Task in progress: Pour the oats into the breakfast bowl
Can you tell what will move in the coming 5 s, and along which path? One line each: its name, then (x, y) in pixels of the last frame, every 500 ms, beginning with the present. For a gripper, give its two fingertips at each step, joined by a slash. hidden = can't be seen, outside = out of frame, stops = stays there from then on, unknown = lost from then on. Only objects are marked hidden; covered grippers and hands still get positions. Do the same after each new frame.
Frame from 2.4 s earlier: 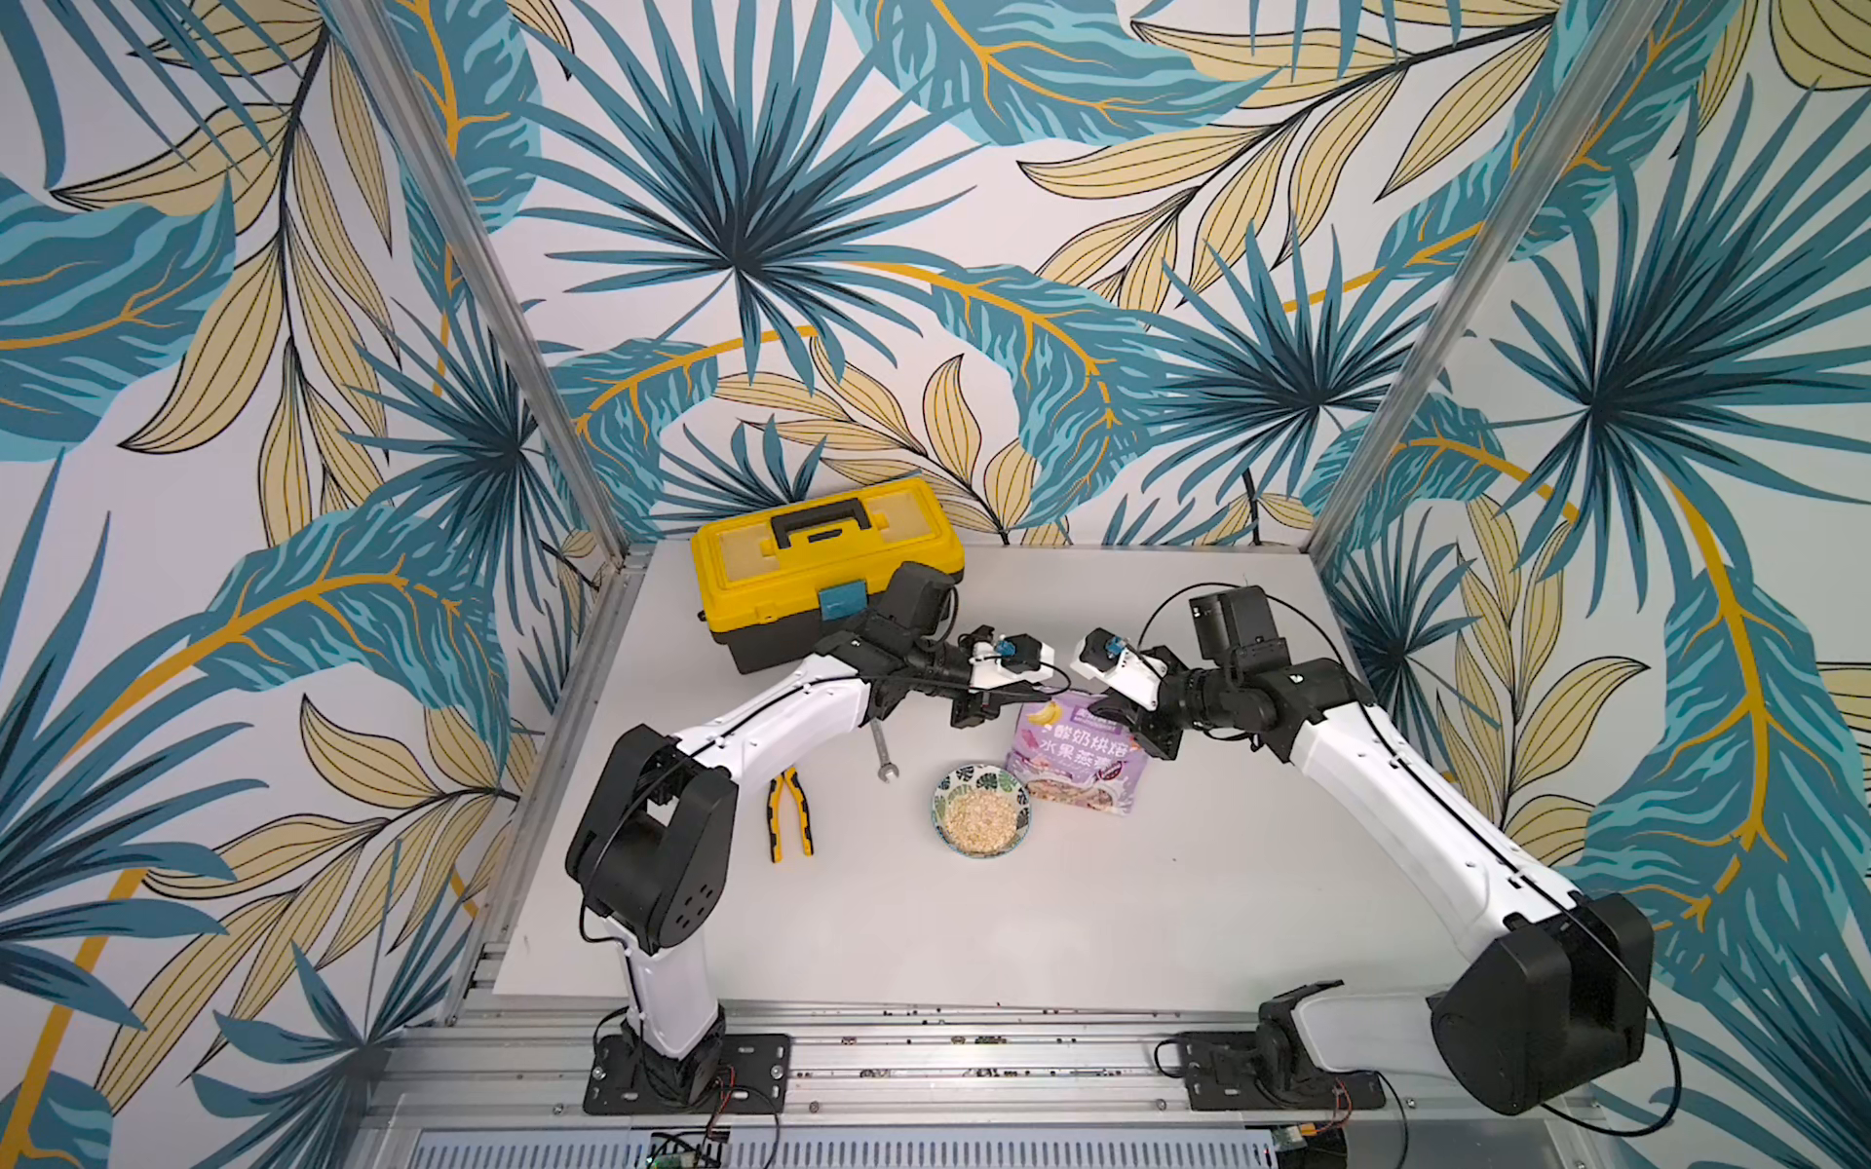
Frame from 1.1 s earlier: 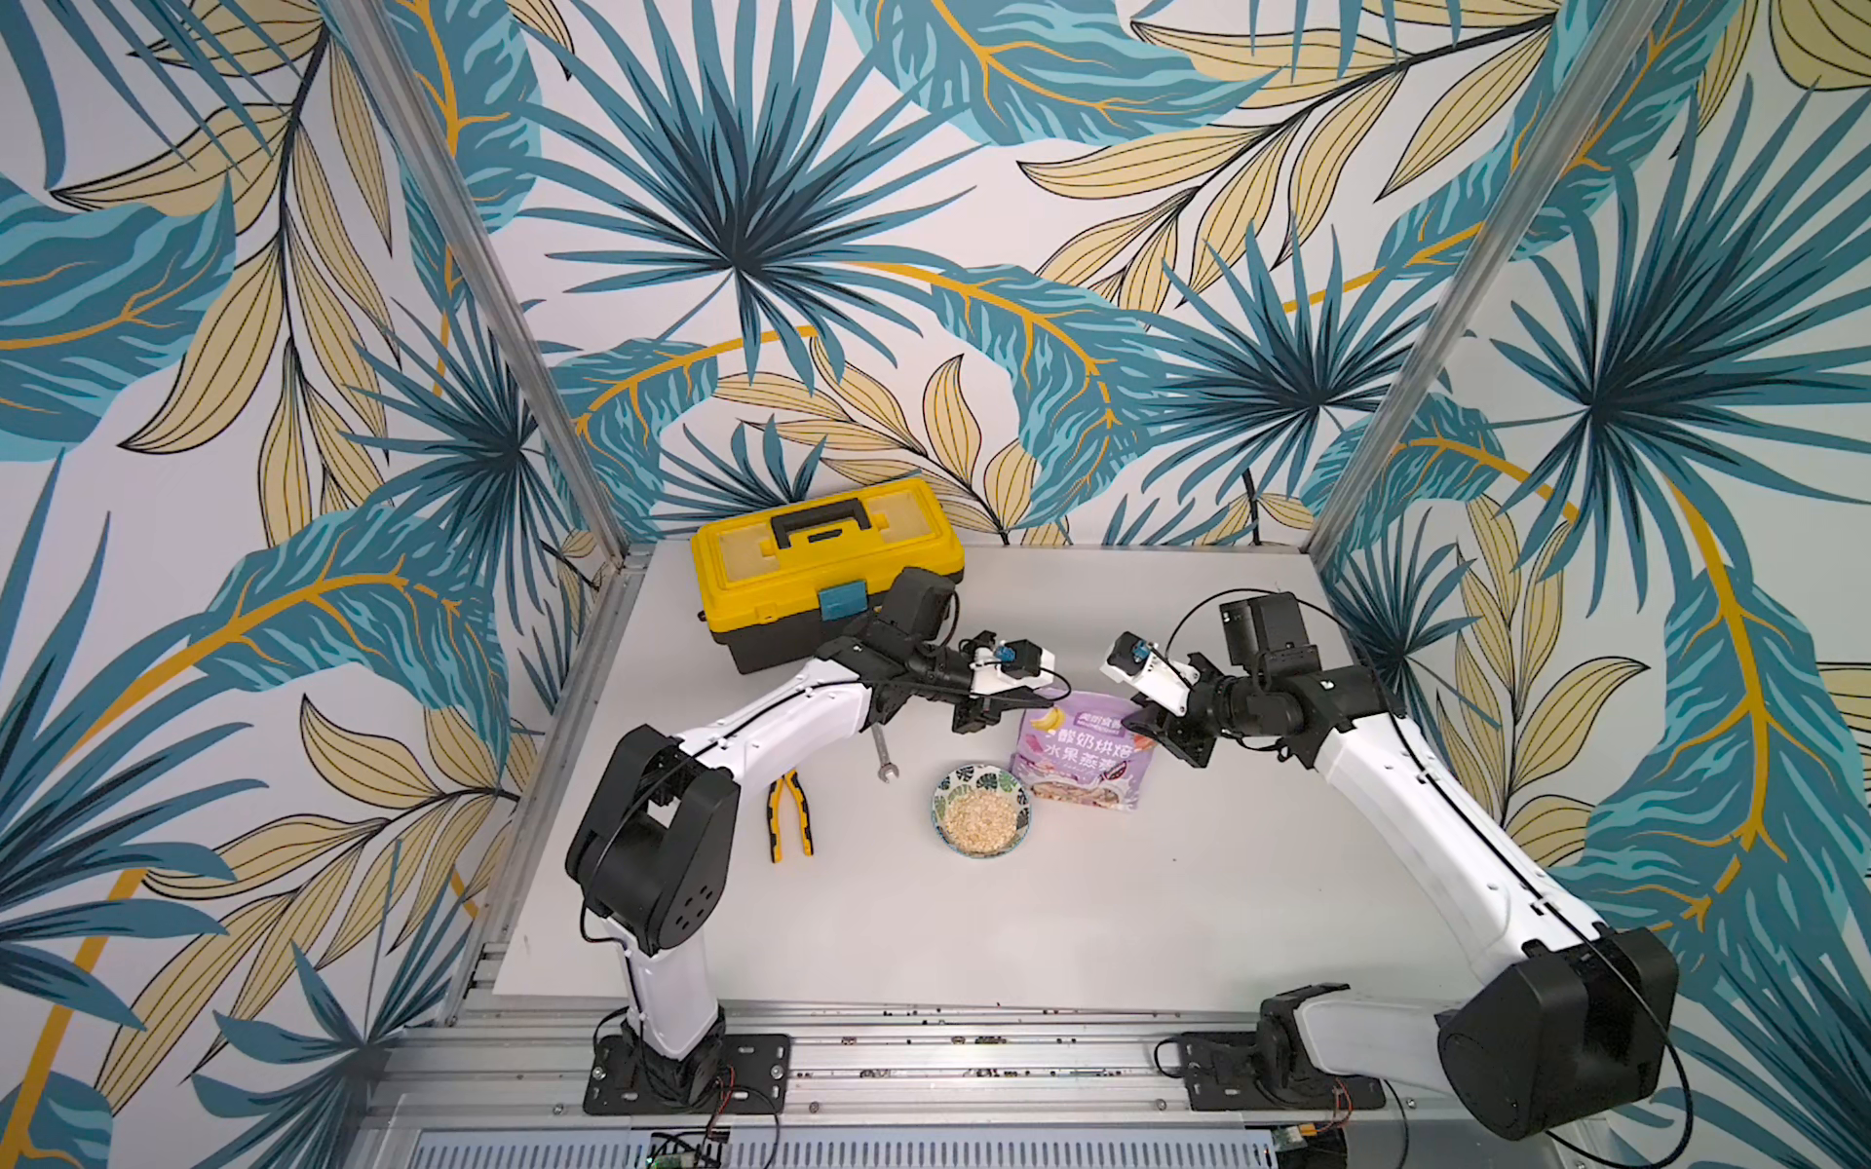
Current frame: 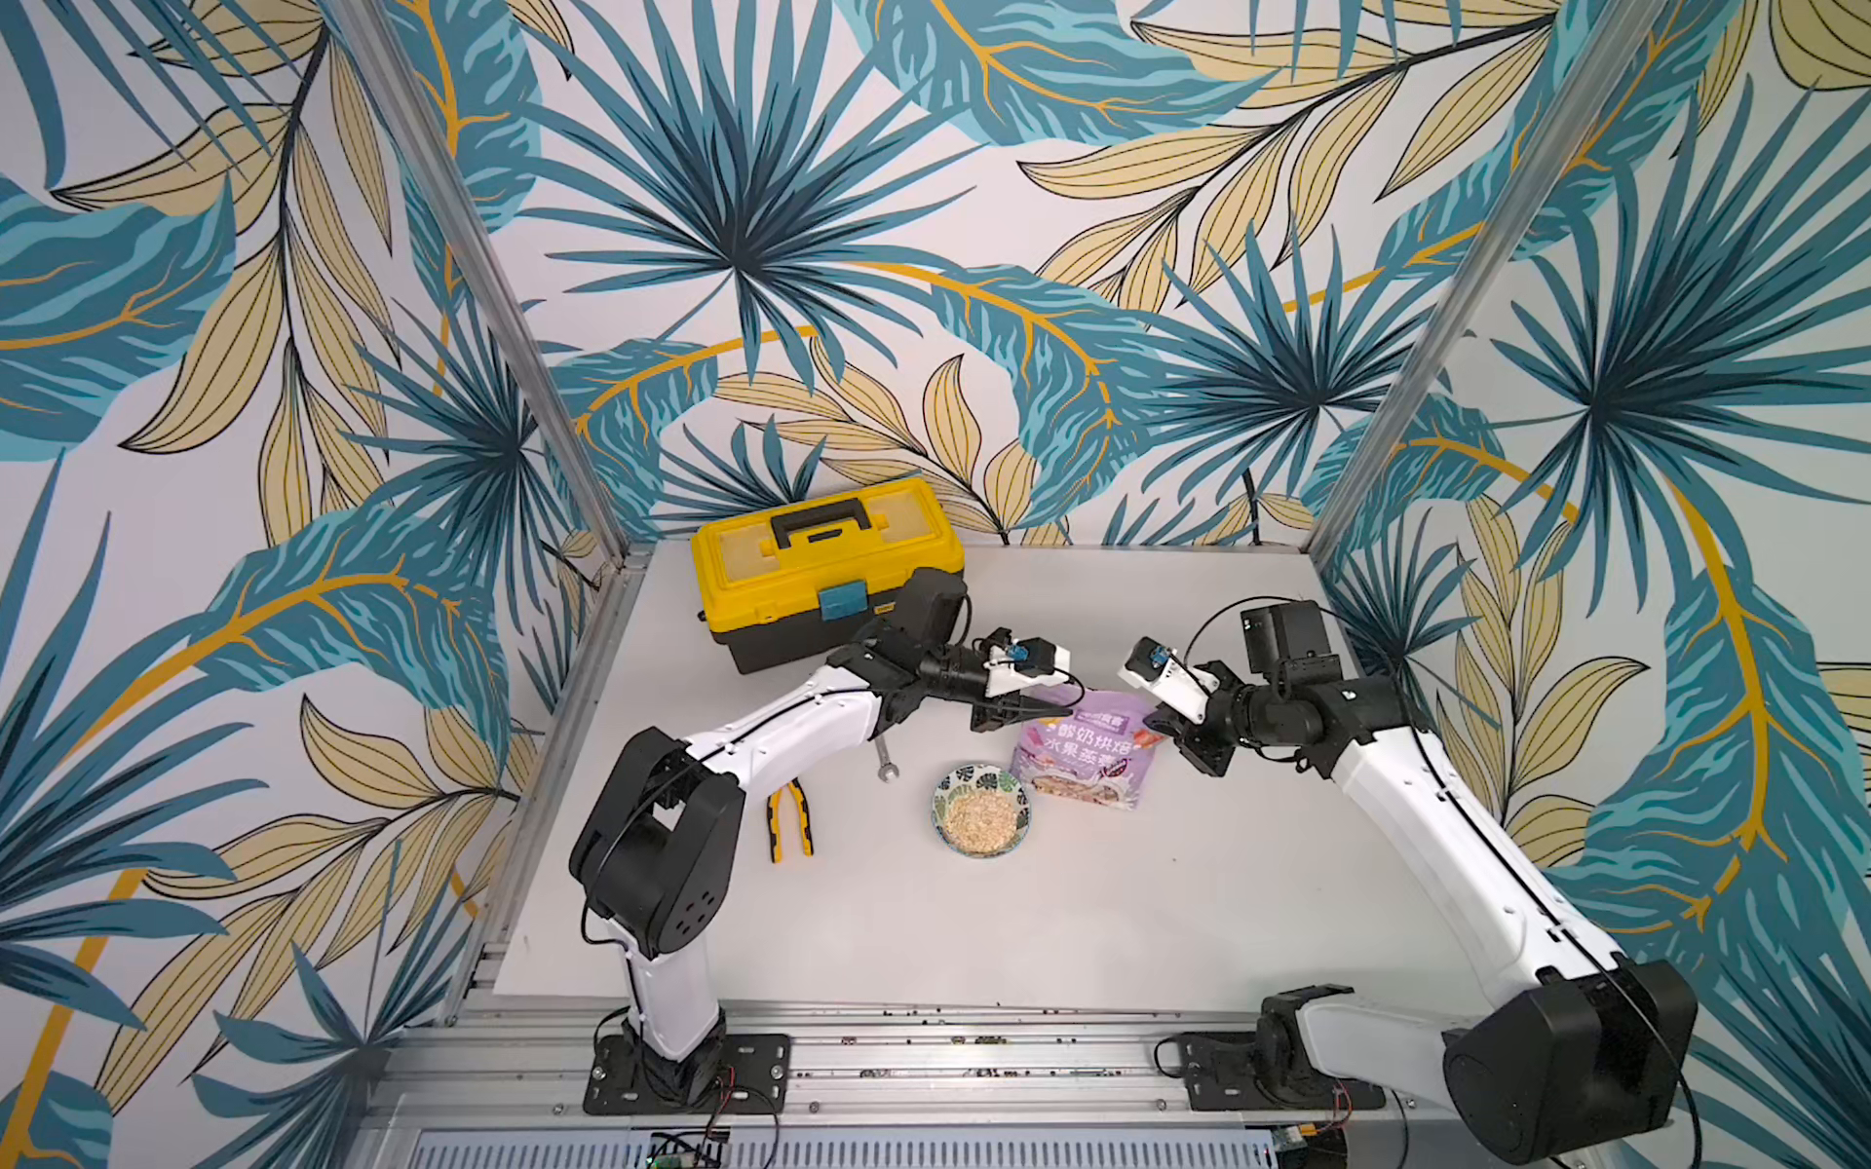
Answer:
robot's right gripper: (1148, 723)/(1150, 719) (1148, 723)/(1149, 720) (1148, 723)/(1150, 720) (1142, 725)/(1150, 709) (1104, 723)/(1122, 680) (1096, 709)/(1099, 699) (1117, 707)/(1118, 703) (1135, 715)/(1140, 703) (1164, 718)/(1174, 700) stops

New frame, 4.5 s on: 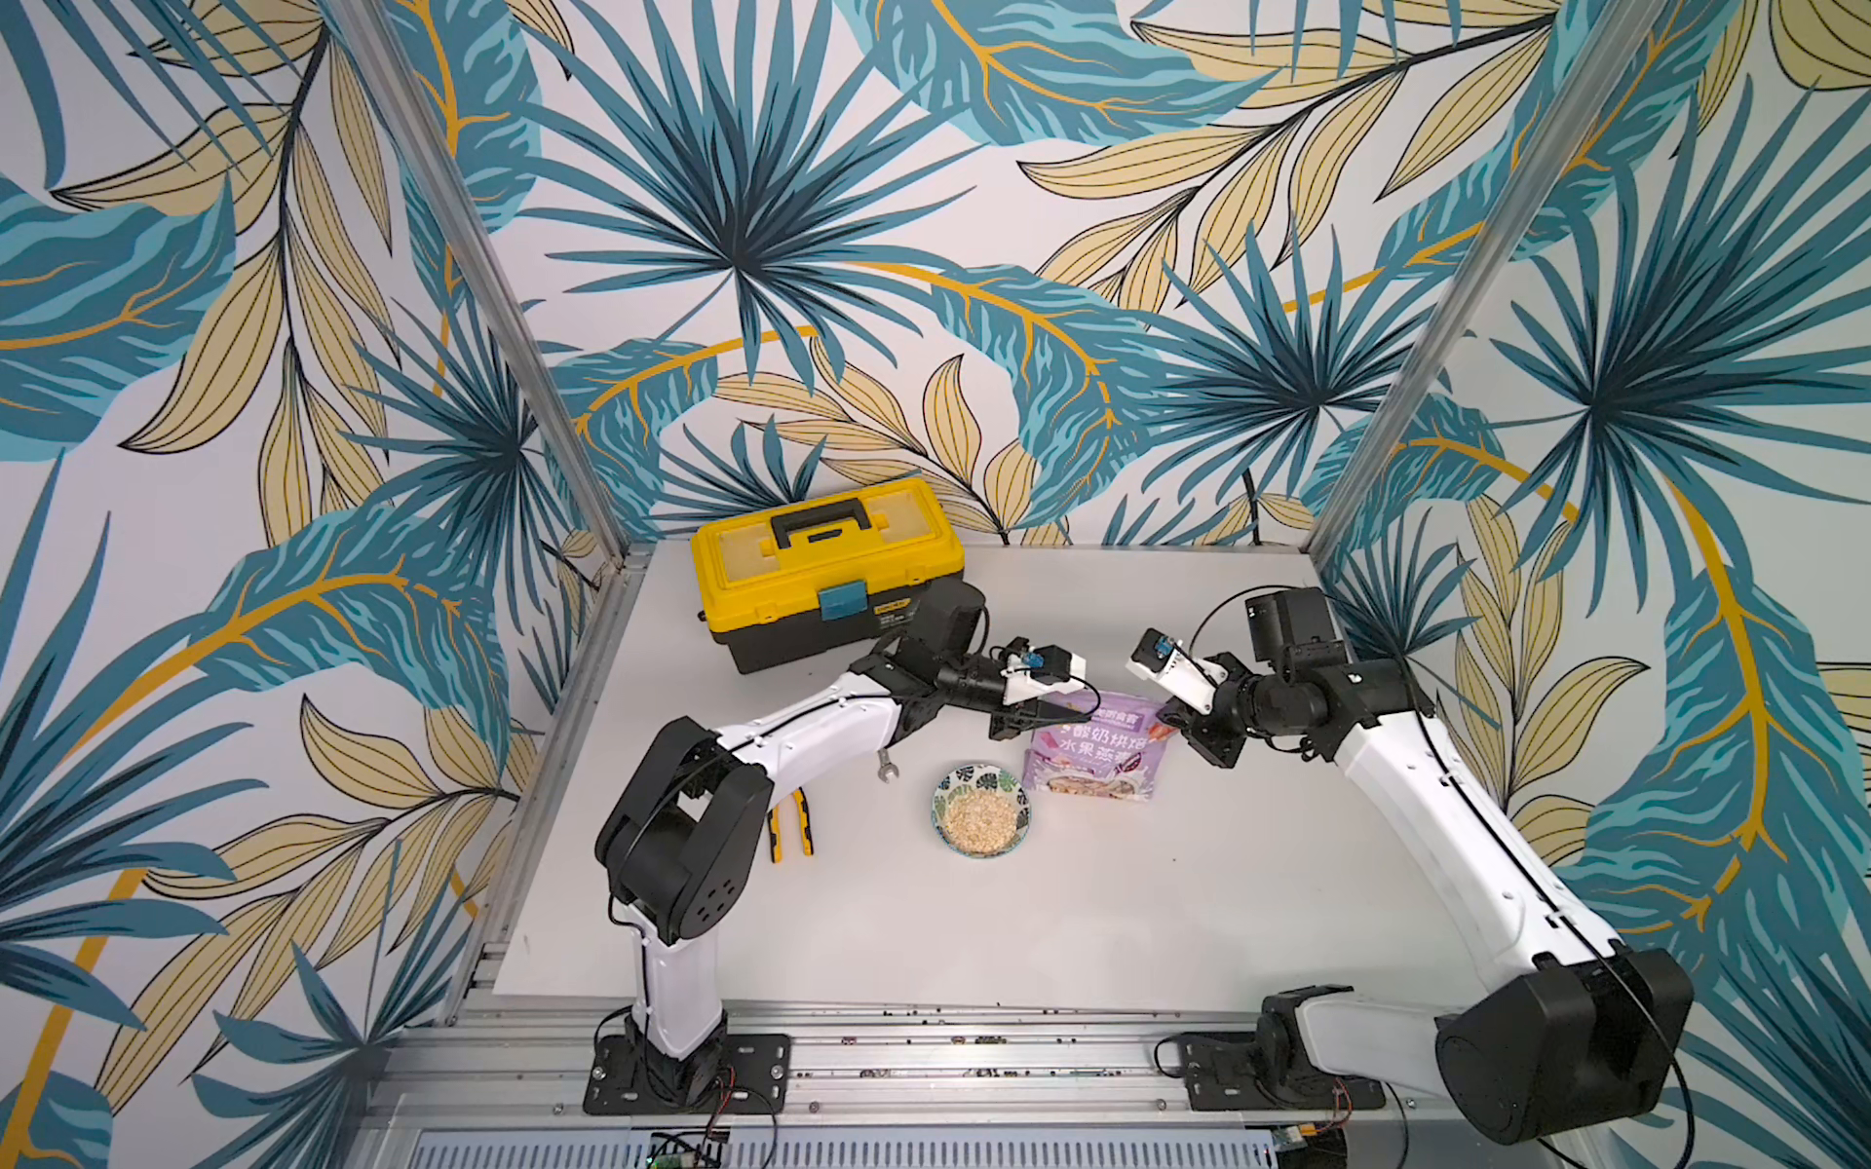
purple oats bag: (1096, 745) (1096, 745) (1092, 743) (1088, 742) (1088, 740) (1070, 724) stops
robot's left gripper: (1088, 695)/(1087, 718) (1096, 700)/(1096, 702) (1087, 696)/(1087, 698) (1066, 681)/(1066, 706) (1063, 689)/(1063, 692) (1043, 683)/(1043, 685) (1028, 652)/(1033, 687) (965, 643)/(990, 709) (743, 660)/(827, 676) (665, 731)/(750, 725) (713, 716)/(790, 725)
robot's right gripper: (1160, 717)/(1162, 713) (1165, 725)/(1174, 706) (1169, 723)/(1177, 708) (1139, 720)/(1159, 677) (1112, 697)/(1113, 694) (1119, 688)/(1146, 633) (1170, 640)/(1239, 593) (1214, 673)/(1294, 670) (1193, 694)/(1267, 696) (1197, 708)/(1273, 705) (1220, 692)/(1296, 697)

